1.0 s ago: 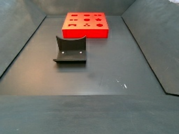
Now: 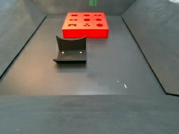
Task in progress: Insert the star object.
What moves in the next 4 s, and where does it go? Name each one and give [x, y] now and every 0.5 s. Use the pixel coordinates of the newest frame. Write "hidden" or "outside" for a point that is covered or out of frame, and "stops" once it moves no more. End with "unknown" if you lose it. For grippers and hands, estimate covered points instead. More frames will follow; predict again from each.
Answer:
green star-shaped peg: [93, 3] [95, 4] [97, 6] [98, 7] [97, 7] [97, 9] [98, 9] [99, 10] [100, 10]

